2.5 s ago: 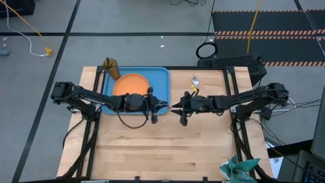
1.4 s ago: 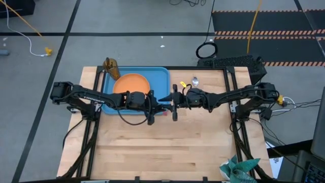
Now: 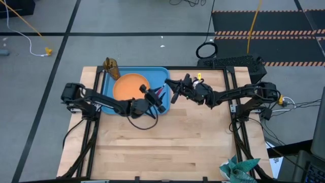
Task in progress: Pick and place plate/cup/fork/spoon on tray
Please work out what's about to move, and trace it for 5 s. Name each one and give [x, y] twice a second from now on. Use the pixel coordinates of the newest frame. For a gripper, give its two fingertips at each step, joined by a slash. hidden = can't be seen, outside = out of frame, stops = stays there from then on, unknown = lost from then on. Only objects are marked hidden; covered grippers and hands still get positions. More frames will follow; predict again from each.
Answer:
fork with pink handle: [161, 89] [161, 91] [161, 92] [161, 92] [161, 92] [160, 91] [156, 88] [153, 90] [155, 95] stops
robot's left gripper: [161, 88]/[165, 92] [161, 87]/[164, 90] [160, 87]/[164, 91] [161, 89]/[164, 91] [162, 90]/[164, 91] [160, 93]/[162, 95] [156, 90]/[158, 90] [156, 95]/[158, 95] [154, 95]/[157, 96] [155, 90]/[157, 90] [153, 86]/[156, 88]
robot's right gripper: [167, 80]/[167, 80] [167, 81]/[167, 81] [166, 85]/[166, 85] [166, 84]/[166, 84] [166, 84]/[166, 84] [169, 88]/[171, 84] [171, 92]/[173, 88] [172, 94]/[173, 90] [172, 95]/[174, 91] [173, 96]/[174, 92] [169, 89]/[170, 86]

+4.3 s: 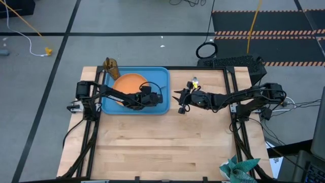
robot's left gripper: [154, 93]/[157, 93] [155, 85]/[157, 87] [151, 91]/[153, 93] [146, 95]/[148, 97] [147, 93]/[148, 95] [148, 92]/[150, 94] [151, 92]/[153, 95] [157, 90]/[158, 92] [159, 87]/[161, 89] [161, 81]/[163, 84] [159, 81]/[162, 86]
robot's right gripper: [173, 95]/[174, 91] [171, 96]/[172, 91] [163, 89]/[163, 88] [162, 89]/[162, 89] [164, 85]/[164, 85] [164, 86]/[164, 86] [162, 85]/[162, 85] [163, 82]/[163, 82] [174, 80]/[174, 80] [183, 78]/[183, 78] [187, 78]/[187, 78]

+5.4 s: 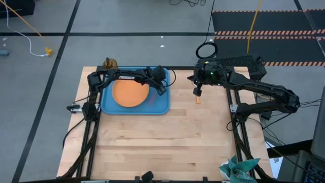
fork with pink handle: [155, 94] [161, 89] [160, 93] [159, 93] [159, 93] [159, 93] [158, 93] [156, 92] [153, 91] stops
robot's left gripper: [160, 84]/[161, 85] [165, 79]/[165, 79] [161, 81]/[162, 81] [158, 81]/[160, 82] [162, 79]/[164, 81] [163, 91]/[163, 93] [161, 93]/[161, 93] [159, 92]/[159, 92] [157, 90]/[157, 90] [157, 83]/[157, 84] [157, 84]/[157, 84]

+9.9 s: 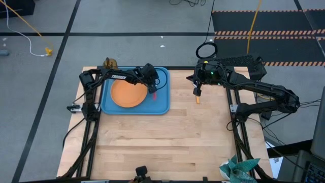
spoon with orange handle: [197, 90] [197, 90] [197, 90] [197, 90] [197, 90] [197, 90] [193, 91] [192, 91] [192, 91] [193, 91] [189, 91]
robot's left gripper: [155, 81]/[155, 81] [156, 78]/[156, 78] [154, 78]/[154, 78] [153, 84]/[153, 85] [152, 85]/[153, 86] [154, 88]/[154, 88] [155, 92]/[155, 93] [151, 94]/[151, 94] [151, 92]/[151, 92] [148, 93]/[148, 94] [147, 95]/[148, 96]
robot's right gripper: [187, 77]/[187, 77] [187, 78]/[187, 78] [189, 80]/[189, 80] [195, 82]/[197, 81] [192, 87]/[197, 84] [193, 89]/[197, 87] [189, 89]/[189, 89] [182, 88]/[182, 88] [188, 89]/[191, 87] [191, 91]/[195, 90] [191, 92]/[192, 92]

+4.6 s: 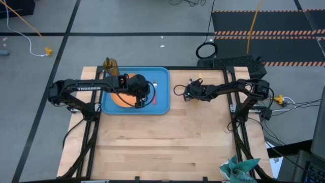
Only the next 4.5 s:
spoon with orange handle: [193, 90] [188, 92] [174, 89] [159, 83] [157, 81] [159, 83] [163, 85] [164, 87] stops
robot's left gripper: [148, 94]/[148, 94] [147, 95]/[147, 96] [143, 95]/[143, 95] [138, 98]/[138, 98] [130, 95]/[130, 96] [126, 90]/[126, 90] [127, 87]/[127, 87] stops
robot's right gripper: [191, 92]/[195, 91] [190, 92]/[191, 92] [173, 92]/[173, 91] [160, 84]/[161, 84] [157, 82]/[158, 82] [159, 84]/[160, 84] [163, 86]/[163, 86] stops

